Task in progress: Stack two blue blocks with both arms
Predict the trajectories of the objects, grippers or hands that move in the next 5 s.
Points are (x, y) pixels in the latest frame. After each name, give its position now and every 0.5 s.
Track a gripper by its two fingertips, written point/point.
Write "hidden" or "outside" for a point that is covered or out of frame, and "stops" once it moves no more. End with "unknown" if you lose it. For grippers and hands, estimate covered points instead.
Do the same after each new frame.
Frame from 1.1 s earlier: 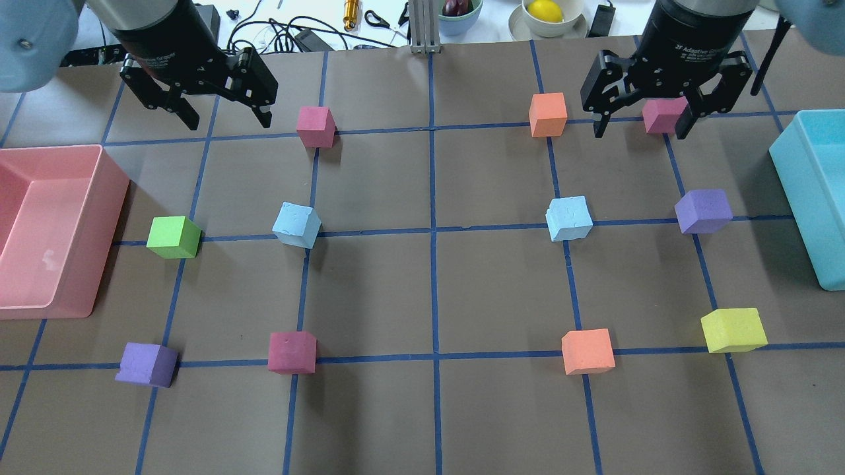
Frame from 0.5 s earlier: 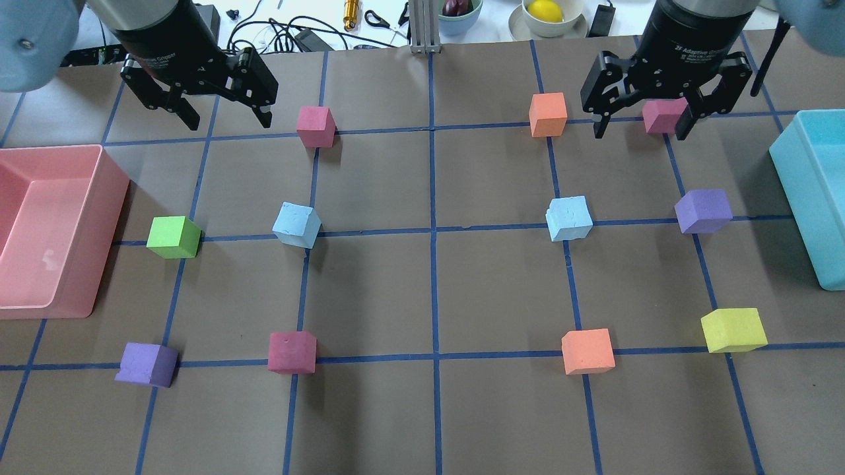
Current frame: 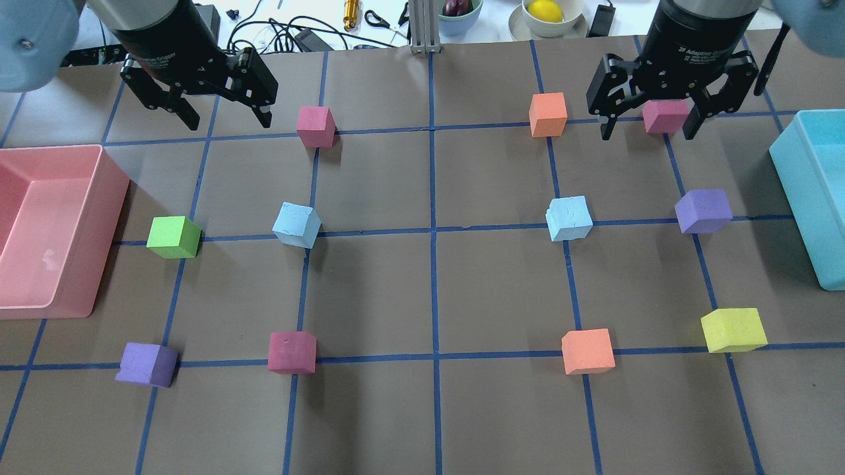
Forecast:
light blue block: (569, 218) (569, 218) (569, 218) (569, 218) (569, 218) (569, 218) (562, 204) (548, 181) (500, 151) (456, 145) (434, 153)
robot's left gripper: (200, 125)/(266, 123) (200, 126)/(266, 123) (202, 128)/(267, 126) (212, 150)/(276, 147) (232, 179)/(291, 177) (249, 191)/(303, 190) (270, 204)/(317, 207) (275, 207)/(320, 213) (276, 215)/(320, 221) stops
robot's right gripper: (607, 135)/(683, 135) (599, 150)/(670, 150) (579, 149)/(640, 148) (564, 177)/(617, 173) (554, 212)/(603, 208) (551, 222)/(598, 217) (555, 221)/(587, 218) (547, 195)/(574, 192) (488, 146)/(514, 146) (438, 144)/(463, 145) (424, 152)/(448, 153)

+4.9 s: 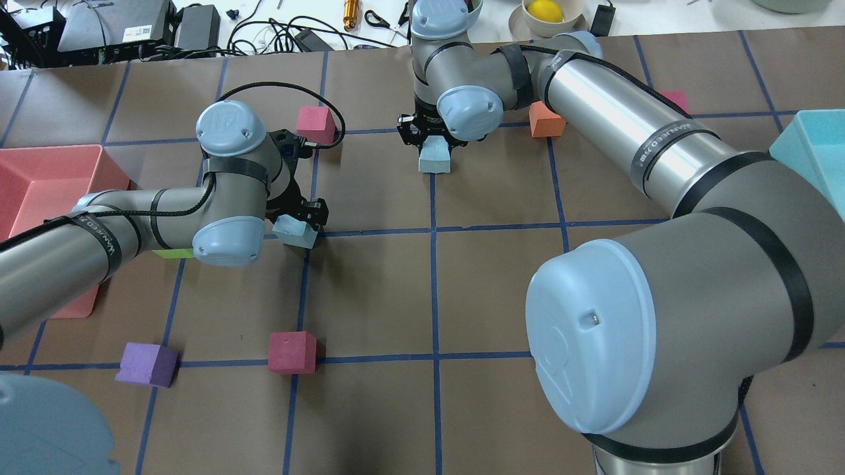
light blue block: (297, 224) (297, 222) (297, 212) (304, 202) (341, 164) (380, 138) (416, 124) (425, 129) stops
robot's left gripper: (276, 220)/(318, 225) (286, 218)/(310, 221) (285, 206)/(309, 209) (292, 196)/(316, 196) (323, 162)/(348, 160) (374, 130)/(399, 126) (400, 120)/(425, 116) (411, 127)/(436, 122) (413, 129)/(438, 125) (401, 123)/(445, 114) (316, 84)/(368, 81)
robot's right gripper: (425, 153)/(449, 154) (423, 153)/(447, 154) (417, 151)/(453, 152) (427, 130)/(473, 131) (498, 128)/(553, 126) (563, 171)/(626, 168) (595, 173)/(662, 171) (596, 167)/(665, 170) (611, 178)/(685, 180) (617, 177)/(693, 178) (616, 177)/(692, 178)

